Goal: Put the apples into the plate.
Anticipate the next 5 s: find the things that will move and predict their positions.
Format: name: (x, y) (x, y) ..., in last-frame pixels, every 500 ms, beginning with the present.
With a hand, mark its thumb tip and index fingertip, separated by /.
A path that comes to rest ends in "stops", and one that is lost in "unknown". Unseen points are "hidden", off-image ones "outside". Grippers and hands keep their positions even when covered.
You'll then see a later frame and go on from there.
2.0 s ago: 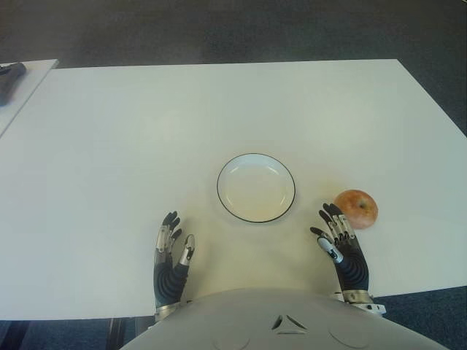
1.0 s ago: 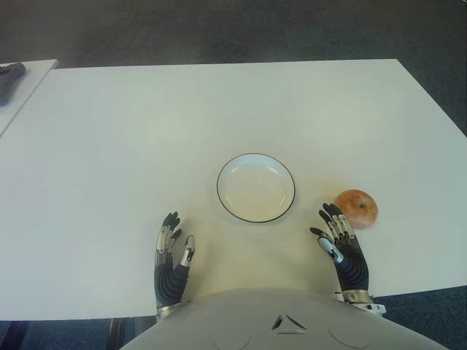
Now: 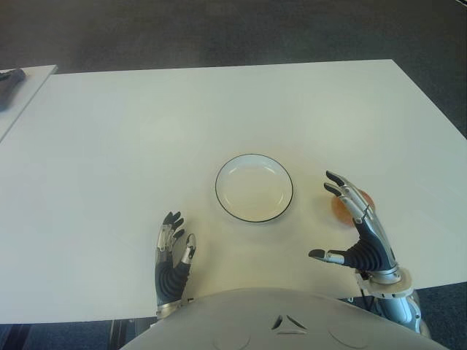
red-yellow apple: (355, 209) (355, 209) (355, 209) (354, 207) (353, 206) (352, 205) (352, 202) (350, 199) (347, 196) stops
right robot hand: (309, 254)/(326, 172) (312, 250)/(318, 185) (326, 233)/(335, 175) (327, 229)/(337, 173) (328, 225)/(339, 171) (329, 220)/(341, 169) (325, 218)/(338, 169) (322, 216)/(336, 170) (320, 213)/(332, 177) stops

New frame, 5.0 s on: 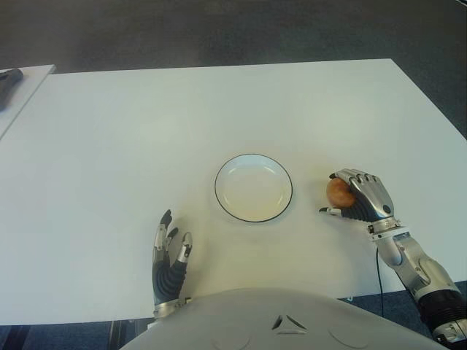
red-yellow apple: (345, 194) (345, 195) (335, 192) (320, 185) (285, 168) (269, 172) (258, 169) (256, 165) (257, 161) (249, 167) (245, 168)
right robot hand: (319, 211)/(330, 176) (317, 209)/(330, 178) (317, 197)/(322, 173) (317, 179)/(309, 163) (286, 160)/(270, 146) (260, 172)/(252, 152) (242, 178)/(240, 153) (239, 175)/(239, 150) (241, 172)/(241, 145) (240, 170)/(239, 136) (241, 169)/(239, 131)

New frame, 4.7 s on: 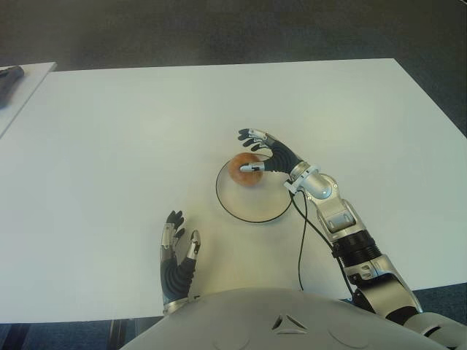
left robot hand: (196, 231)/(174, 211) (195, 232)/(173, 211) (195, 232)/(173, 211) (195, 232)/(173, 211) (194, 231)/(172, 211) (193, 232)/(171, 211) (191, 230)/(169, 211) (187, 227)/(167, 209) (184, 226)/(166, 207) (180, 226)/(164, 207) (176, 226)/(162, 207)
right robot hand: (240, 169)/(239, 132) (241, 169)/(240, 131) (243, 168)/(242, 130) (266, 158)/(265, 123) (308, 152)/(308, 122) (324, 162)/(324, 136) (325, 179)/(325, 153) (324, 195)/(325, 170) (325, 204)/(328, 177) (326, 212)/(329, 183) (327, 220)/(331, 188)

